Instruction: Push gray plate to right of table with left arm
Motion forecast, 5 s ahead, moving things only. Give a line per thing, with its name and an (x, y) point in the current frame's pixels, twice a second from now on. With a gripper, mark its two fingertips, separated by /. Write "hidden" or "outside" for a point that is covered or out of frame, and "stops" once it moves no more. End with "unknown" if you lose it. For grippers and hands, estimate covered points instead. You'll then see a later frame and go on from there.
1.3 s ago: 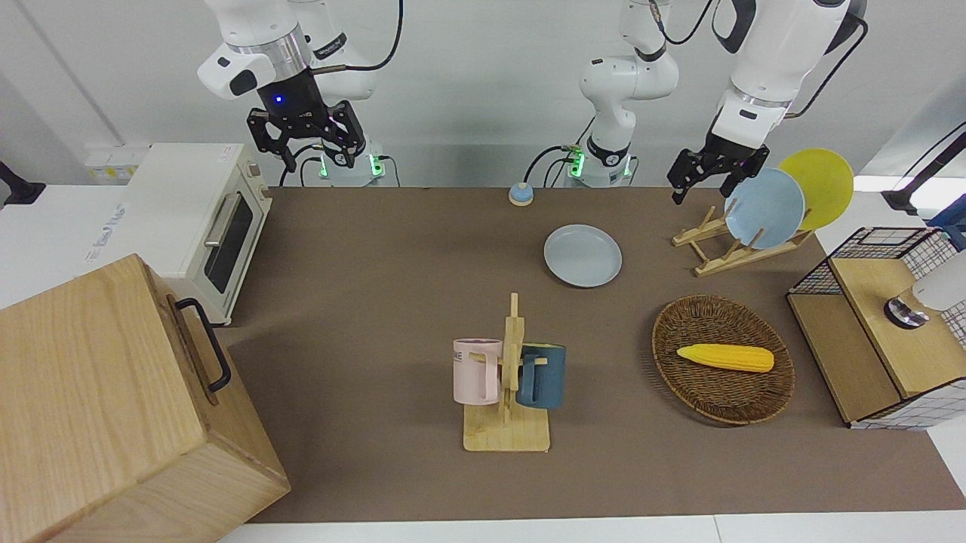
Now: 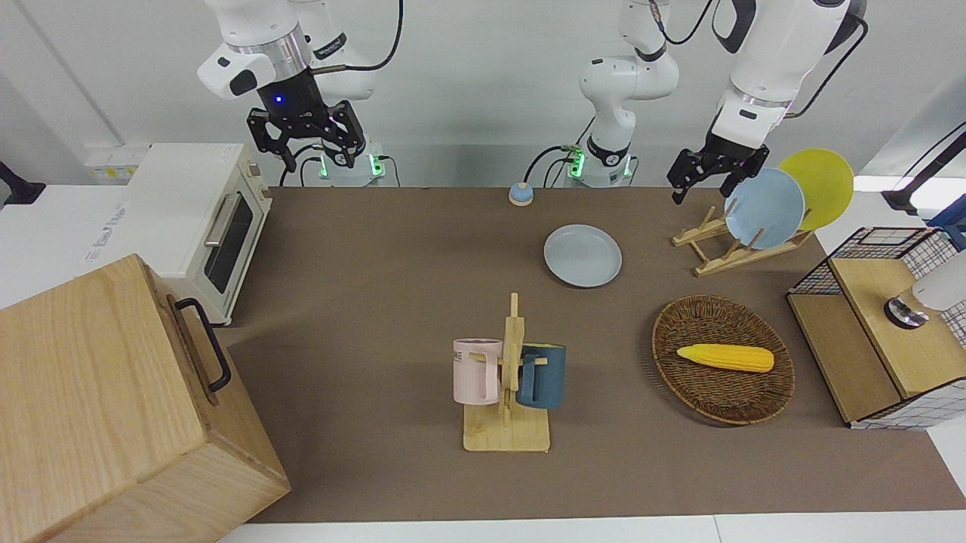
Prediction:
right gripper: (678, 202)/(724, 195) (671, 206)/(716, 199) (664, 210)/(708, 203) (658, 214)/(700, 207) (646, 218)/(685, 211) (638, 222)/(676, 215) (627, 231)/(657, 224) (612, 242)/(631, 236) (606, 246)/(618, 241) stops

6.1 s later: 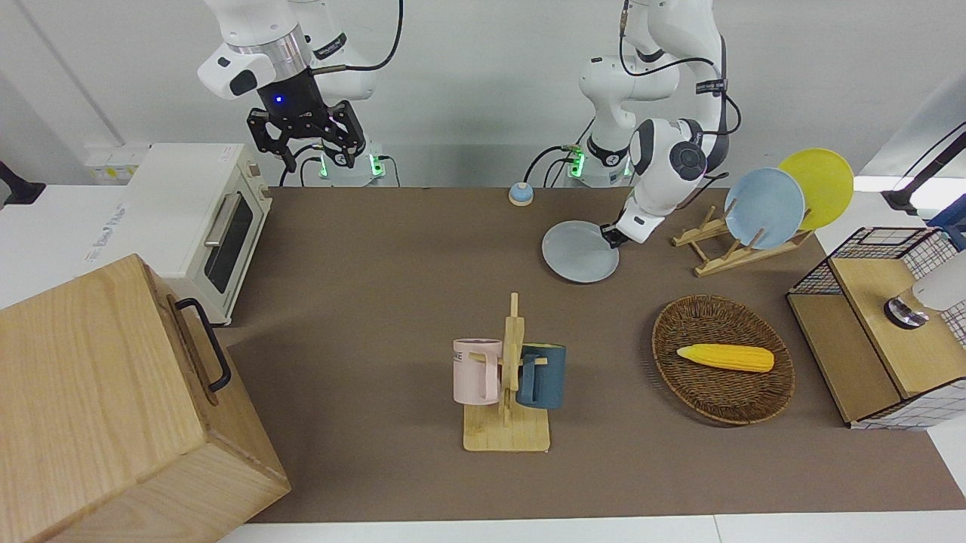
gray plate: (580, 250) (553, 252) (520, 252) (495, 252) (478, 250) (461, 249) (442, 249) (429, 249) stops
right gripper: (611, 246)/(616, 246) (583, 244)/(588, 244) (550, 242)/(555, 242) (526, 241)/(531, 241) (509, 240)/(514, 240) (492, 238)/(497, 238) (473, 238)/(478, 238) (461, 238)/(465, 238) (456, 239)/(462, 238) (460, 244)/(473, 241) (477, 256)/(502, 251)

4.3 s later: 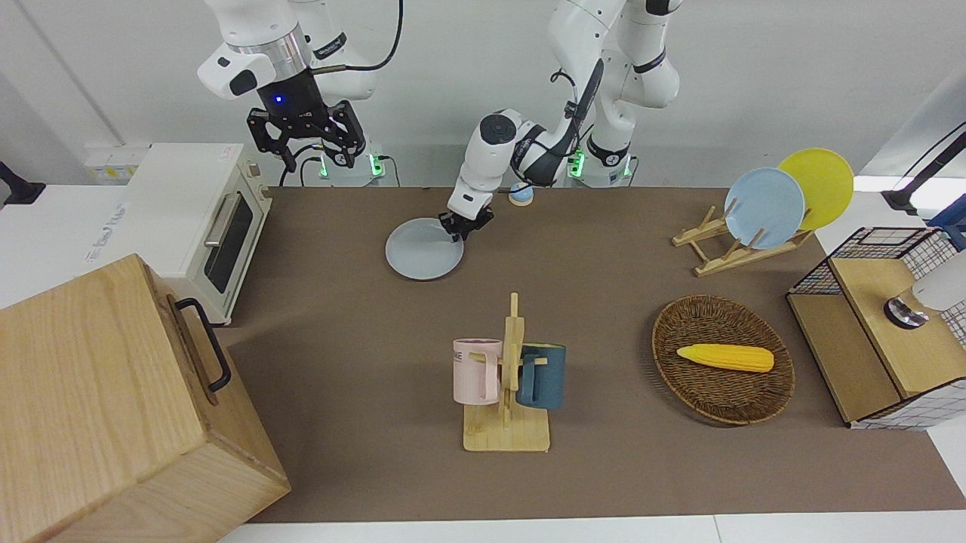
right gripper: (454, 240)/(463, 238) (471, 252)/(492, 248) (488, 264)/(521, 257) (541, 274)/(580, 266) (601, 279)/(642, 272) (612, 275)/(656, 266) (625, 266)/(670, 257) (664, 239)/(711, 231) (687, 216)/(735, 208) (684, 207)/(733, 199) (681, 198)/(731, 191)

